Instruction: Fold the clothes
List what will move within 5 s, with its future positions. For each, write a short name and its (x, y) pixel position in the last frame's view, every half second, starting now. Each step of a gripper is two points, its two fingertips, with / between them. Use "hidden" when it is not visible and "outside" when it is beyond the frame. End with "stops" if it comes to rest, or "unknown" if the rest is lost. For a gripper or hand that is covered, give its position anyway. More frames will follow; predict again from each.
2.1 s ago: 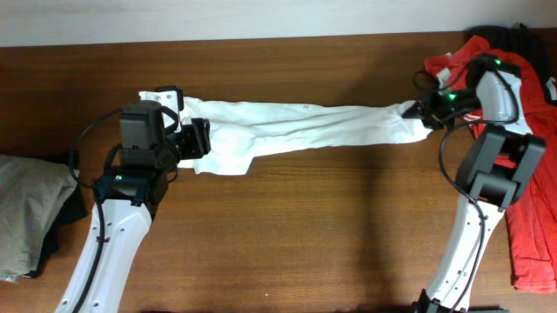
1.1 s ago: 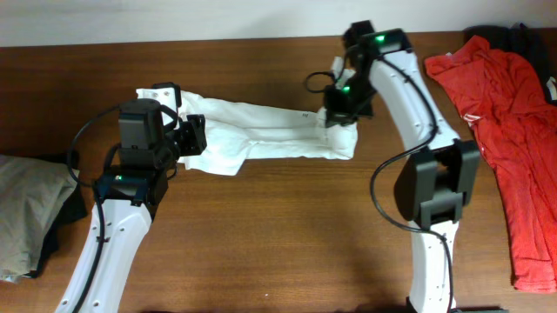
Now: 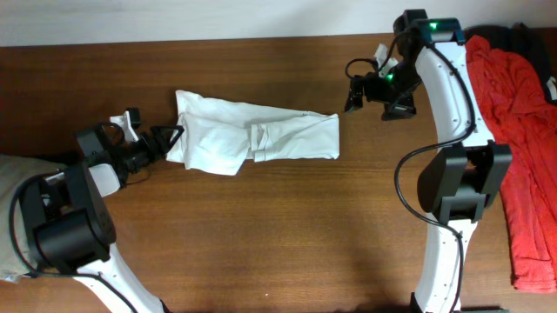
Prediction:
white shirt: (248, 134) (247, 135) (246, 136) (256, 136) (259, 127) (271, 118) (306, 127) (314, 134) (315, 136) (317, 126) (267, 106)
robot's left gripper: (173, 138)/(184, 130) (192, 118)/(198, 110) (168, 120)/(180, 114) (215, 131)/(215, 131) (210, 118)/(210, 118) (260, 78)/(260, 78) (317, 100)/(317, 100) (334, 129)/(354, 136) (269, 129)/(291, 126) (299, 125)/(314, 123) (227, 54)/(229, 53)
robot's right gripper: (346, 111)/(382, 119) (330, 120)/(366, 125) (330, 122)/(366, 126) (342, 121)/(376, 125) (361, 141)/(362, 141) (340, 141)/(340, 141) (377, 137)/(377, 137) (401, 109)/(401, 109) (388, 109)/(388, 109) (382, 109)/(382, 109) (379, 109)/(379, 109)

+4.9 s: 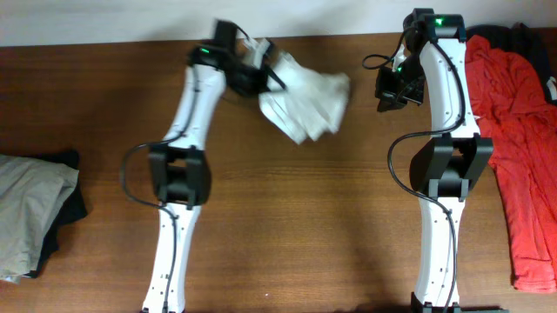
white shirt: (305, 98) (162, 126) (19, 154) (7, 177) (13, 153) (18, 130) (21, 150) (9, 190) (7, 207) hidden (8, 211)
robot's left gripper: (287, 88)/(289, 88) (40, 68)/(43, 65) outside outside (37, 77)/(38, 74) outside outside outside outside outside outside/(50, 100)
robot's right gripper: (379, 109)/(380, 110) (360, 112)/(360, 112) (332, 118)/(332, 118) (327, 118)/(328, 118) (321, 120)/(321, 120) (309, 124)/(309, 125) (308, 124)/(309, 124) (303, 126)/(307, 126) (287, 131)/(304, 131) (329, 98)/(345, 96) (459, 82)/(541, 62)

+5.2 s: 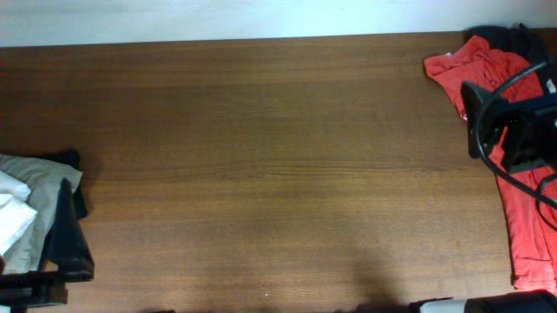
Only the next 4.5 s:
robot's left gripper: outside/(63, 169) outside/(82, 188) outside/(102, 195) (23, 181)/(129, 195) (144, 186)/(196, 197) (149, 194)/(197, 203) stops
robot's right gripper: (464, 86)/(548, 66) (447, 71)/(524, 53) (447, 71)/(524, 53) (446, 71)/(524, 53) (446, 71)/(523, 52) (446, 71)/(523, 52) (430, 41)/(513, 8) (371, 191)/(418, 170) (366, 202)/(409, 185) (366, 202)/(409, 185)

